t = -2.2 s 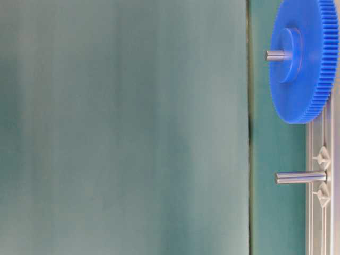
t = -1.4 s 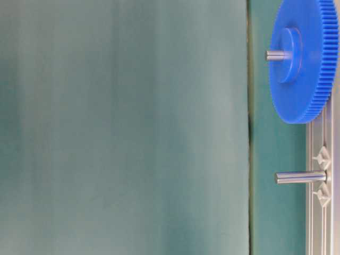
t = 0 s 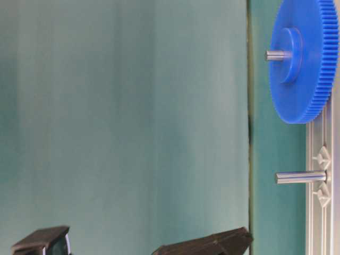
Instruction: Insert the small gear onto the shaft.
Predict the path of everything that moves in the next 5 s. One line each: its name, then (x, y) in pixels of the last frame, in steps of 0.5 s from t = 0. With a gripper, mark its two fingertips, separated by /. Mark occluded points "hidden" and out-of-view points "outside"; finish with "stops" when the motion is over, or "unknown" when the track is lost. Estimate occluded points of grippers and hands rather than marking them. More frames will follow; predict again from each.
black robot gripper: (252, 238)/(246, 233) (306, 225)/(302, 220) (330, 207)/(327, 203) outside outside outside outside outside outside outside outside

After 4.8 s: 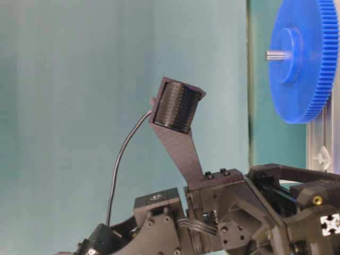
small blue gear: hidden hidden hidden hidden hidden hidden hidden hidden hidden (264, 177) (246, 177)
black robot gripper: outside outside outside outside outside outside outside outside outside (258, 180)/(247, 167) (241, 181)/(231, 168)

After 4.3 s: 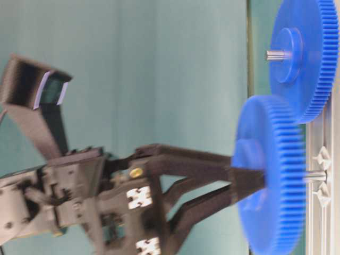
small blue gear: (270, 176) (252, 177) (235, 177) (226, 178) (248, 181) (263, 181) (276, 178) (277, 180) stops
black robot gripper: (264, 180)/(252, 166) (247, 180)/(236, 168) (229, 181)/(220, 169) (220, 182)/(212, 171) (245, 185)/(237, 173) (260, 185)/(251, 173) (275, 180)/(264, 169) (275, 182)/(265, 171) stops

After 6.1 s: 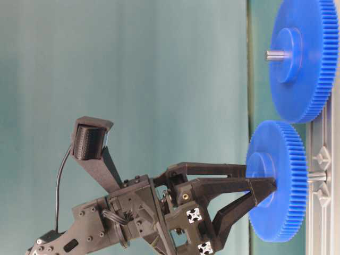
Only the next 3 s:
small blue gear: (277, 181) (277, 182) (276, 183) (284, 182) (302, 179) (313, 177) (313, 177)
black robot gripper: (276, 184)/(265, 172) (276, 189)/(262, 176) (276, 193)/(260, 180) (254, 190)/(232, 177) (222, 182)/(205, 170) (203, 177)/(189, 167) (203, 177)/(189, 167)

